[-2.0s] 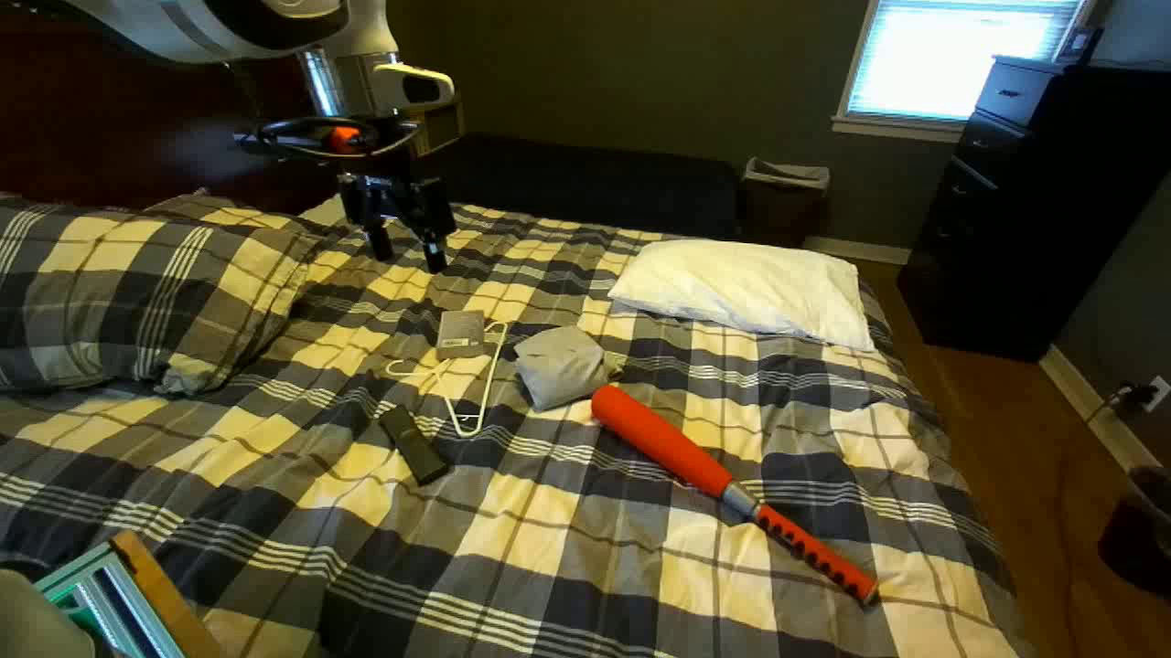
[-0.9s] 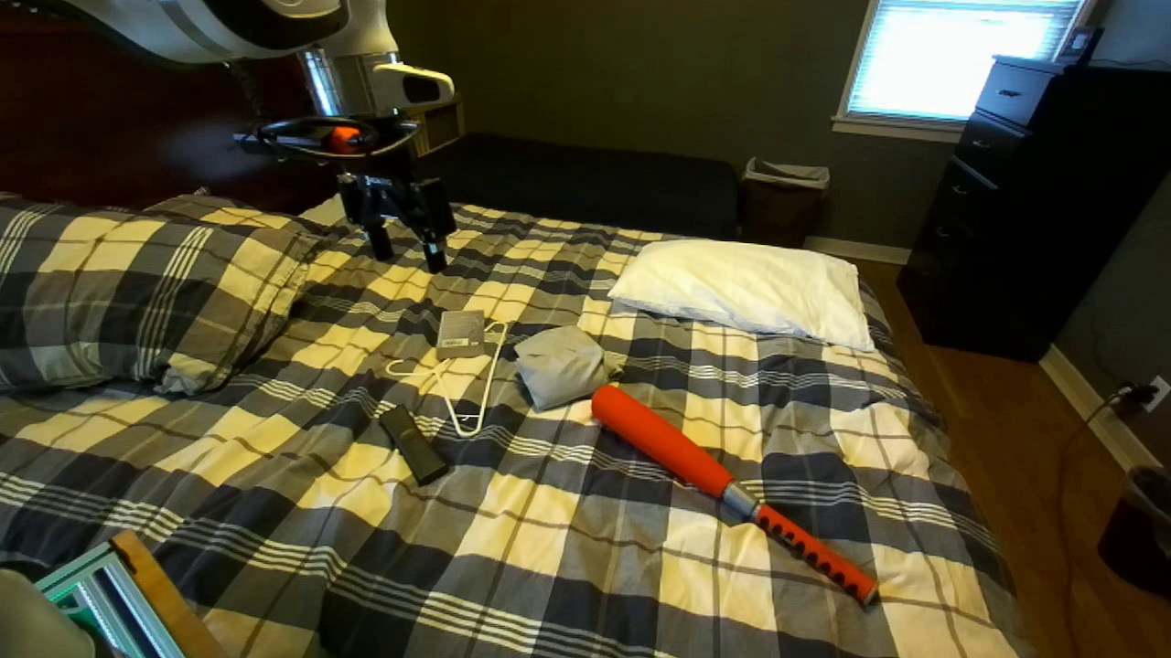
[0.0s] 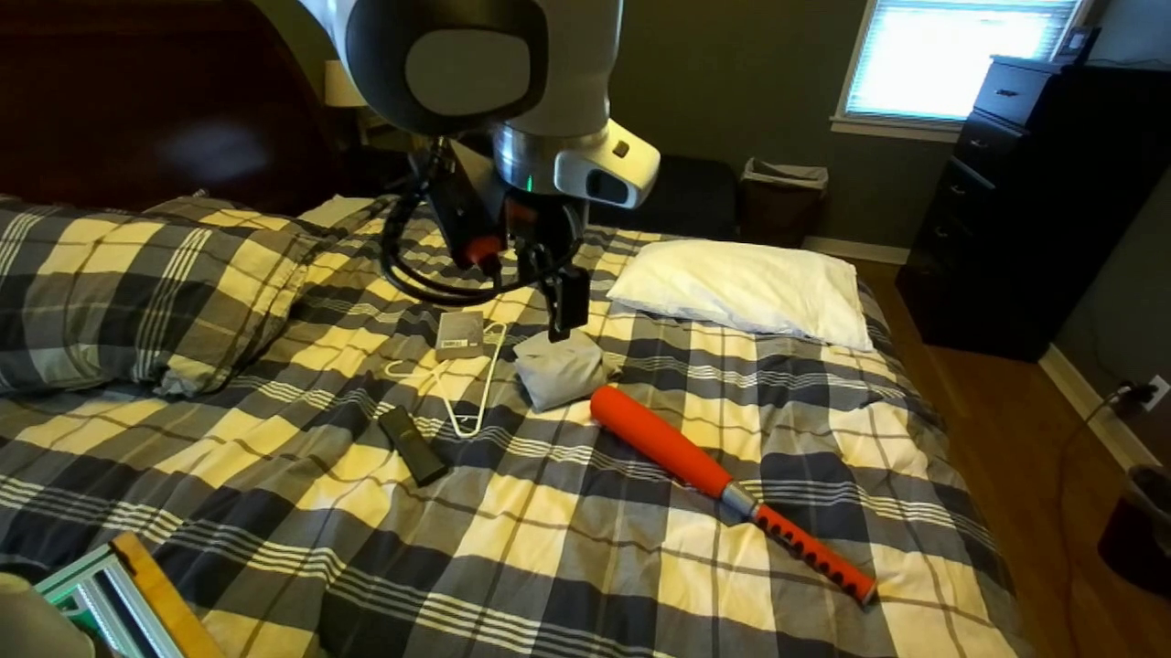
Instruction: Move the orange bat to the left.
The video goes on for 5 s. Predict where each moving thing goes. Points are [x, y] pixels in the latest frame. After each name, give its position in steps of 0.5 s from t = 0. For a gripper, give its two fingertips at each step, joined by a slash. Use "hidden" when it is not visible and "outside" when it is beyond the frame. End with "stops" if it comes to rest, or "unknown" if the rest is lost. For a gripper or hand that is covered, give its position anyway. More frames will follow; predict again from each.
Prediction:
gripper: [559, 337]/[529, 285] [562, 324]/[542, 269] [655, 348]/[655, 288] [692, 368]/[702, 312] [694, 382]/[713, 334] [745, 443]/[777, 409] [756, 442]/[790, 409] [757, 461]/[795, 438] [723, 501]/[753, 482] [724, 489]/[753, 468] [701, 473]/[727, 452]

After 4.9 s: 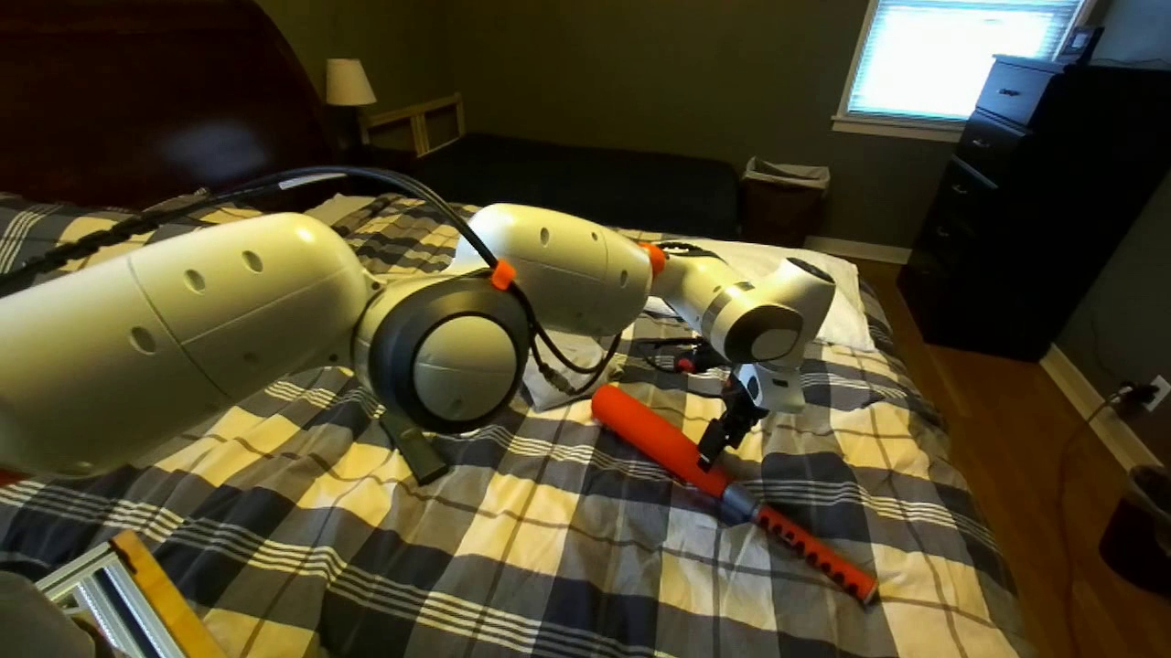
orange bat: [725, 486] [725, 486] [726, 484] [732, 431] [735, 384] [734, 359] [708, 342] [660, 366] [653, 318] [604, 295] [554, 273]
gripper: [707, 471]/[733, 449] [706, 495]/[732, 472] [719, 499]/[737, 481] [730, 472]/[738, 458] [735, 392]/[736, 375] [742, 383]/[747, 364] [710, 358]/[713, 337] [671, 386]/[670, 365] [665, 336]/[663, 316] [602, 274]/[598, 256] [562, 275]/[556, 259]

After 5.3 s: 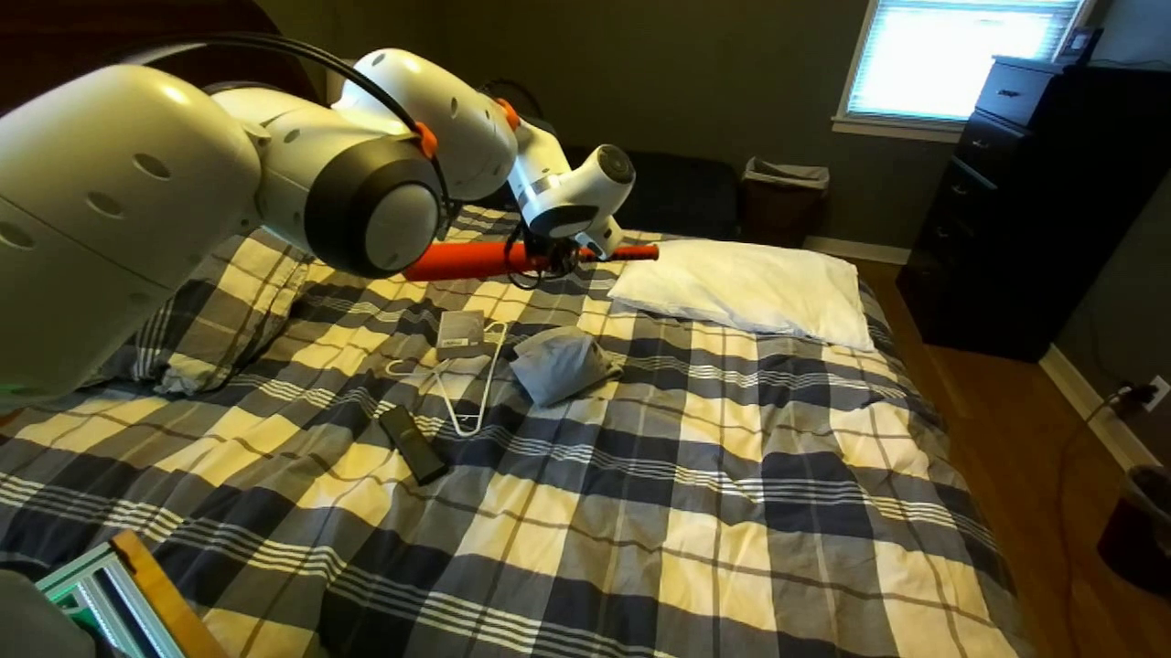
orange bat: [521, 258] [485, 270] [471, 295] [472, 307] [461, 314] [433, 318] [418, 321] [414, 327] [396, 330] [399, 338] [403, 352]
gripper: [550, 271]/[547, 255] [506, 281]/[507, 267] [491, 311]/[492, 300] [498, 317]/[497, 307] [496, 326]/[492, 317] [460, 314]/[450, 308] [451, 313]/[437, 312] [449, 313]/[434, 312] [424, 316]/[408, 316] [426, 326]/[409, 326] [426, 331]/[408, 332]

